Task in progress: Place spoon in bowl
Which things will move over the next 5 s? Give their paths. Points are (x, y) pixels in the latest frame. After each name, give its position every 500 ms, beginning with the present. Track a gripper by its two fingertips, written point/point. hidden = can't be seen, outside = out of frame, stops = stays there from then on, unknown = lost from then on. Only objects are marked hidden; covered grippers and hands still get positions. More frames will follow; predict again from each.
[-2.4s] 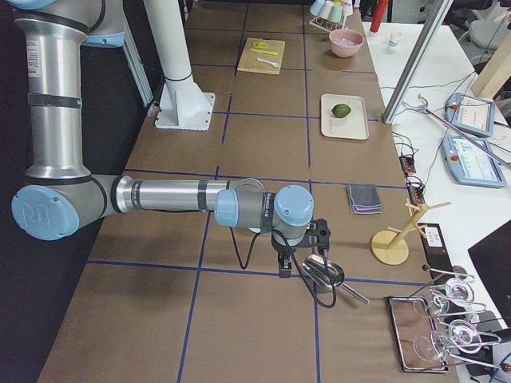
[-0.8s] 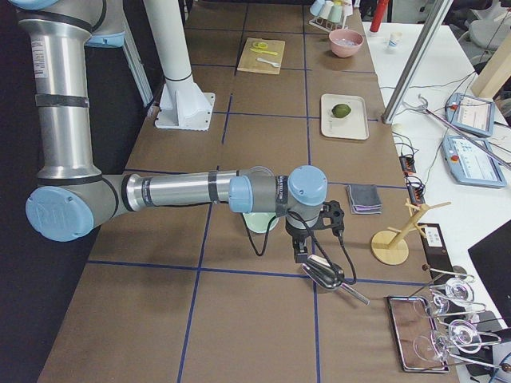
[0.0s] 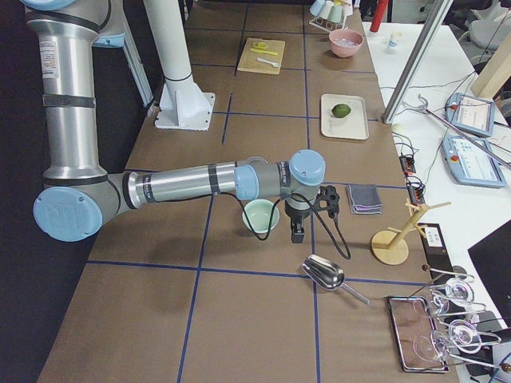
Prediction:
light green bowl: (260, 216) (260, 216) (260, 216) (260, 216) (260, 214) (260, 212) (274, 180) (292, 138) (286, 109) (277, 102) (274, 102)
robot's right gripper: (292, 213)/(295, 239) (281, 206)/(280, 230) (270, 206)/(267, 227) (260, 218)/(258, 240) (261, 220)/(258, 240) (259, 224)/(258, 227) (270, 193)/(270, 194) (287, 149)/(287, 150) (280, 114)/(279, 114) (270, 109)/(269, 110) (269, 110)/(268, 111)

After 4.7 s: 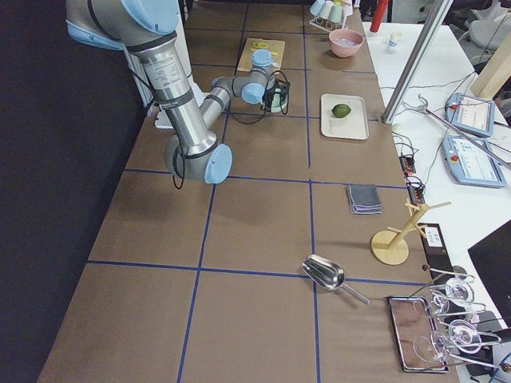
robot's left gripper: outside outside outside/(292, 1) (293, 4)/(291, 10) (282, 20)/(281, 27) (273, 41)/(272, 49) (271, 50)/(270, 59) (268, 55)/(267, 63) (268, 58)/(266, 67) stops
robot's right gripper: (269, 110)/(269, 110) (269, 109)/(268, 113) (275, 101)/(270, 113) (290, 104)/(284, 119) (297, 119)/(294, 135) (301, 136)/(301, 154) (301, 141)/(301, 159) stops

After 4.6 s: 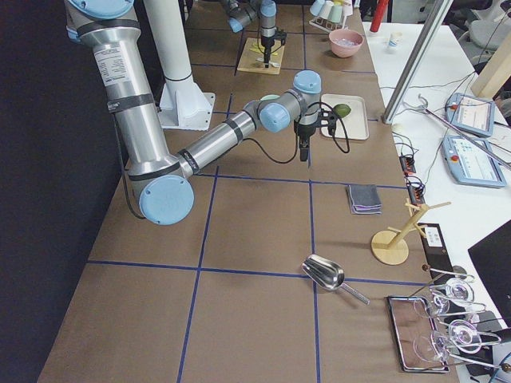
white plastic spoon: (269, 62) (269, 62) (269, 62) (268, 62) (267, 62) (266, 68) (264, 89) (264, 98) (265, 101) (266, 104) (267, 105)
robot's left gripper: (268, 59)/(266, 67) (268, 60)/(267, 66) (267, 62)/(267, 63) (267, 58)/(267, 59) (268, 47)/(268, 48) (265, 70)/(265, 71) (262, 94)/(263, 95) (262, 97)/(263, 99) (263, 98)/(264, 100) (265, 90)/(268, 99) (276, 62)/(277, 71)
robot's right gripper: (304, 142)/(303, 160) (304, 142)/(303, 160) (304, 142)/(304, 160) (304, 142)/(304, 160) (303, 142)/(303, 161) (304, 157)/(306, 176) (304, 163)/(307, 184) (305, 164)/(308, 184) (305, 164)/(308, 184) (305, 164)/(307, 184) (299, 181)/(303, 203)

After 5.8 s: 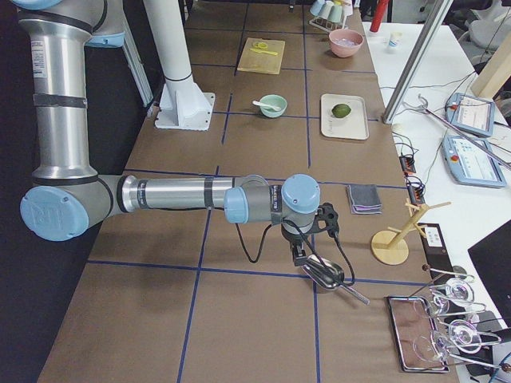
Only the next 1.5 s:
robot's left gripper: (293, 7)/(290, 14) outside outside outside

